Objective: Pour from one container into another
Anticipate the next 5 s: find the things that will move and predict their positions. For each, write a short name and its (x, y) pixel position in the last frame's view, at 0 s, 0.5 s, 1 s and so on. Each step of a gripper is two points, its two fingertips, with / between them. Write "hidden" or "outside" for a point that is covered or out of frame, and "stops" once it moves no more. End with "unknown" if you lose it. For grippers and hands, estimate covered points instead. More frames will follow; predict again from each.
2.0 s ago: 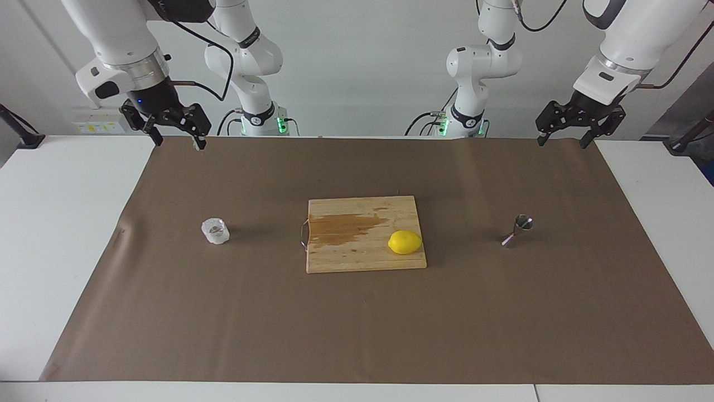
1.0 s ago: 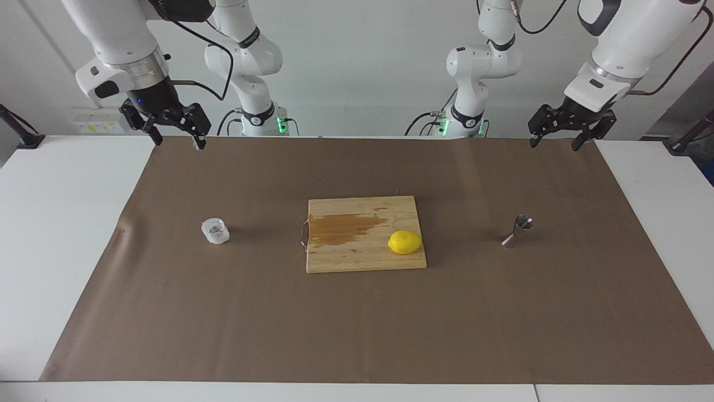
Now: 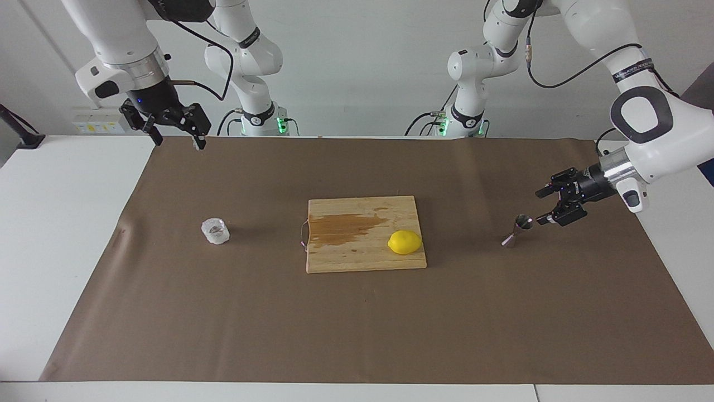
metal jigger: (517, 231) (517, 231) (517, 231) (517, 231) (517, 231) (517, 231) (517, 231) (515, 231) (512, 232) (472, 228) (414, 224)
robot's left gripper: (541, 221)/(540, 197) (544, 229)/(522, 202) (545, 230)/(521, 207) (540, 234)/(516, 210) (537, 234)/(513, 210) (536, 235)/(512, 211) (534, 234)/(512, 214) (529, 232)/(514, 219) (524, 233)/(511, 220) (482, 229)/(471, 213) (425, 226)/(413, 211)

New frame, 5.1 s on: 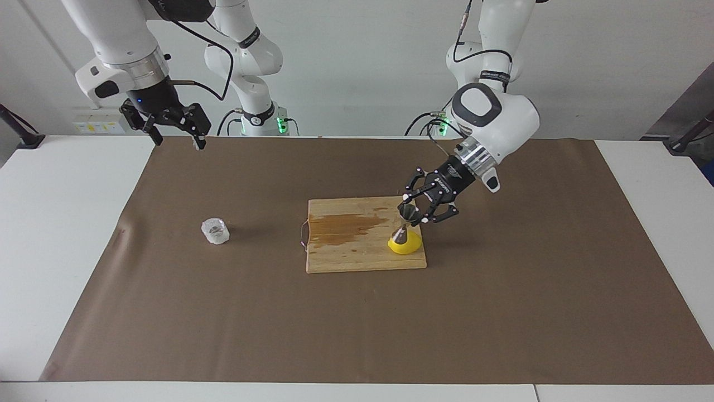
metal jigger: (405, 223) (359, 213) (338, 217) (335, 218) stops
robot's left gripper: (416, 226)/(404, 211) (361, 211)/(349, 199) (341, 220)/(330, 209) (340, 220)/(328, 209) (336, 218)/(325, 206) (338, 218)/(324, 204) (345, 211)/(323, 190) (371, 212)/(345, 192) (401, 228)/(377, 206) (434, 230)/(422, 210) (439, 230)/(458, 220)

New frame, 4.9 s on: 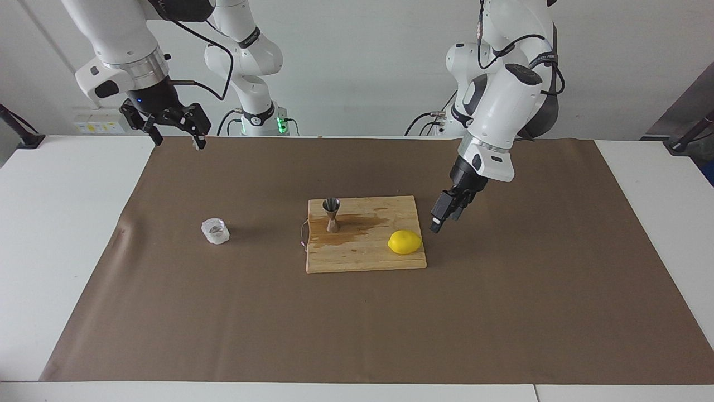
robot's left gripper: (436, 230)/(450, 218) (463, 217)/(495, 212) (507, 191)/(542, 188) (537, 155)/(571, 151) (526, 151)/(561, 147) (527, 150)/(562, 147) (530, 148)/(565, 145) (532, 143)/(567, 140) stops
robot's right gripper: (161, 142)/(201, 146) (161, 142)/(201, 146) (161, 142)/(201, 146) (161, 142)/(201, 146) (161, 142)/(201, 146) (161, 142)/(201, 146) (161, 142)/(201, 146) (161, 142)/(201, 146) (168, 148)/(209, 145) (174, 166)/(212, 151) (180, 196)/(201, 170)

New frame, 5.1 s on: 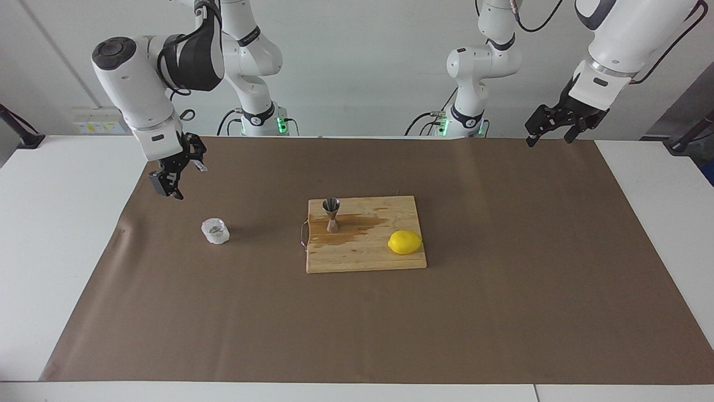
small translucent white cup: (215, 231) (215, 231) (215, 231) (215, 231) (215, 231) (217, 231) (220, 231) (233, 225) (249, 218) (264, 214) (268, 212)
robot's right gripper: (182, 201)/(201, 174) (196, 229)/(204, 202) (199, 235)/(204, 210) (204, 242)/(209, 217) (215, 245)/(219, 221) (220, 242)/(222, 229) (228, 239)/(230, 226) (235, 234)/(237, 220) (253, 230)/(253, 216) (268, 226)/(266, 212) (272, 224)/(269, 210)

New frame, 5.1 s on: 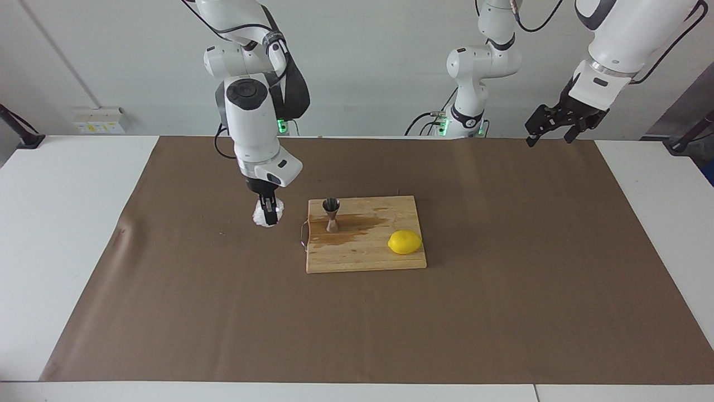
small translucent white cup: (268, 212) (264, 210) (282, 201) (301, 200) (316, 201) (320, 200) (317, 198) stops
robot's right gripper: (272, 223)/(269, 209) (267, 219)/(264, 205) (284, 212)/(280, 198) (304, 211)/(298, 197) (321, 213)/(313, 200) (323, 211)/(315, 197) (321, 210)/(313, 196) (320, 209)/(311, 195) stops

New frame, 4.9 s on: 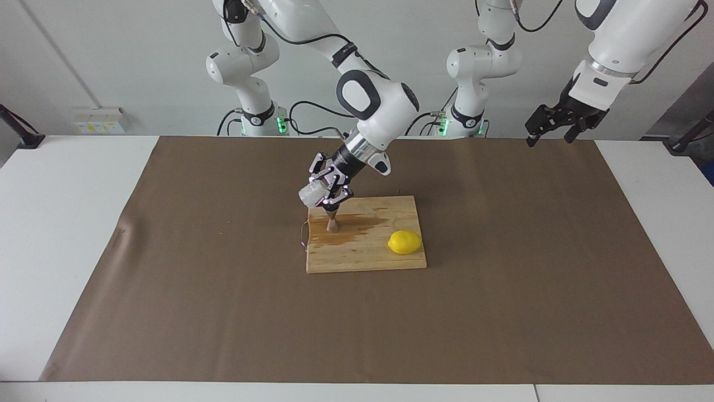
small translucent white cup: (314, 193) (314, 193) (312, 193) (311, 195) (297, 198) (283, 195) (258, 200) (230, 208) (225, 211) (230, 216) (230, 216)
robot's right gripper: (317, 205)/(308, 191) (317, 204)/(308, 191) (316, 207)/(309, 193) (314, 208)/(310, 194) (301, 209)/(299, 195) (283, 207)/(284, 192) (249, 214)/(251, 198) (231, 221)/(230, 207) (230, 223)/(229, 210) (235, 225)/(233, 214) (231, 227)/(229, 206)

